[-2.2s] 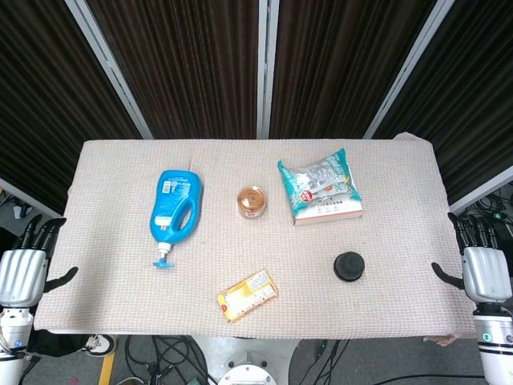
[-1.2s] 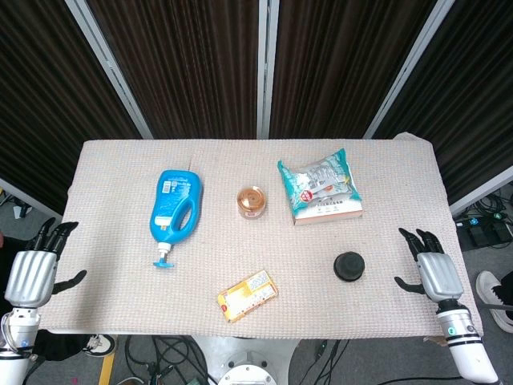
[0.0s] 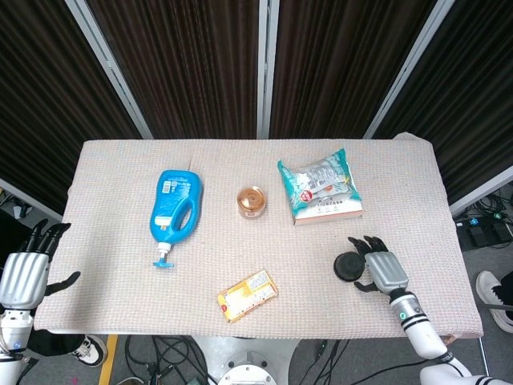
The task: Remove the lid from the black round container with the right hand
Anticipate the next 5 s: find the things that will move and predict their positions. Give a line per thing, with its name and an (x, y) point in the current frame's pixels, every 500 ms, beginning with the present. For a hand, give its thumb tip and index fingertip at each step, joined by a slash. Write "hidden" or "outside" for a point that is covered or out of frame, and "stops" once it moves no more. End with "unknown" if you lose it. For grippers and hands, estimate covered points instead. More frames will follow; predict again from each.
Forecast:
black cup-shaped lid: (350, 266) (350, 266) (350, 266) (350, 266) (353, 259) (365, 235) (366, 235) (384, 229) (398, 216) (364, 227) (322, 234)
black round base with dice: (348, 267) (348, 267) (348, 267) (348, 267) (351, 260) (362, 236) (364, 235) (381, 229) (395, 216) (363, 227) (321, 234)
right robot hand: (355, 282)/(349, 238) (351, 284)/(343, 240) (349, 283)/(341, 239) (348, 282)/(341, 238) (351, 275)/(345, 238) (360, 253)/(361, 214) (363, 252)/(360, 215) (376, 248)/(380, 206) (387, 236)/(398, 189) (364, 245)/(356, 210) (324, 250)/(312, 217)

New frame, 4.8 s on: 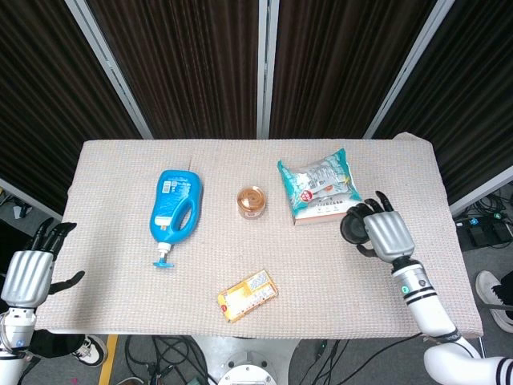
black cup-shaped lid: (357, 229) (299, 238) (354, 233) (359, 231) (318, 243) (352, 251) (354, 254) (354, 258) (355, 262) (355, 262) (362, 257)
black round base with dice: (356, 229) (299, 238) (352, 233) (357, 232) (317, 243) (351, 251) (353, 255) (353, 258) stops
right robot hand: (358, 245)/(348, 211) (303, 255)/(290, 221) (353, 252)/(346, 215) (357, 249)/(353, 213) (319, 259)/(309, 225) (352, 267)/(344, 234) (354, 269)/(345, 238) (355, 273)/(345, 239) (357, 277)/(346, 235) (358, 276)/(349, 238) (365, 271)/(360, 239)

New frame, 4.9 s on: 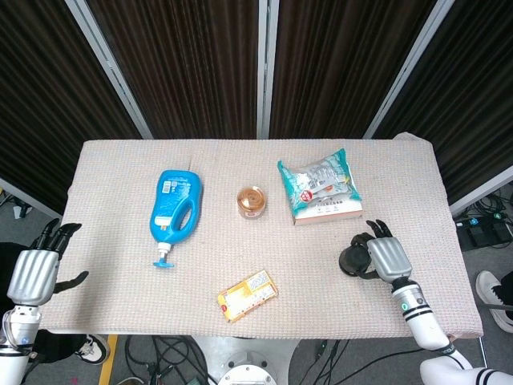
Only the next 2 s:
black cup-shaped lid: (355, 260) (390, 245) (392, 254) (393, 260) (393, 260)
right robot hand: (359, 274)/(352, 241) (390, 259)/(390, 229) (396, 266)/(394, 220) (413, 263)/(419, 209) (434, 252)/(451, 202)

